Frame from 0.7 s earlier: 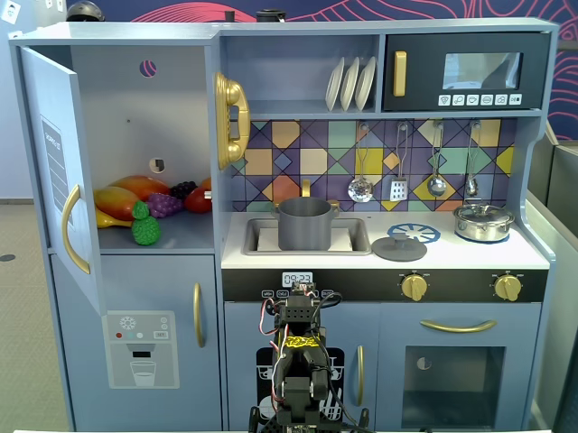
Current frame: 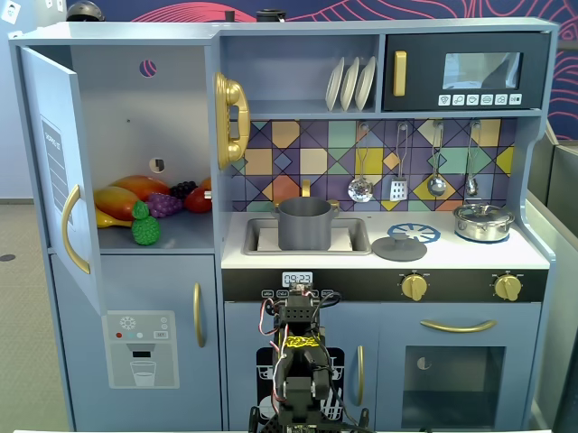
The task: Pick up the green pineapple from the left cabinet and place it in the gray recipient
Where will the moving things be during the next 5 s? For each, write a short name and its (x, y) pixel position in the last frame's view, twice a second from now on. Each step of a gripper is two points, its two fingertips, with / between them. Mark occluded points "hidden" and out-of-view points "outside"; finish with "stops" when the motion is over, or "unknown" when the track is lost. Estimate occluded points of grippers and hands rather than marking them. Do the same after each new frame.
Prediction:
green toy pineapple: (144, 226) (144, 226) (144, 226) (144, 225) (144, 225) (144, 204) (208, 176) hidden hidden hidden hidden
black robot gripper: (297, 293)/(305, 293) (239, 275)/(258, 268) (181, 256)/(210, 244) (132, 240)/(168, 224) (120, 234)/(152, 225) (127, 212)/(155, 201) (193, 179)/(220, 172) (268, 181)/(293, 178) (289, 195)/(321, 195) (290, 210)/(323, 210) (291, 239)/(311, 239)

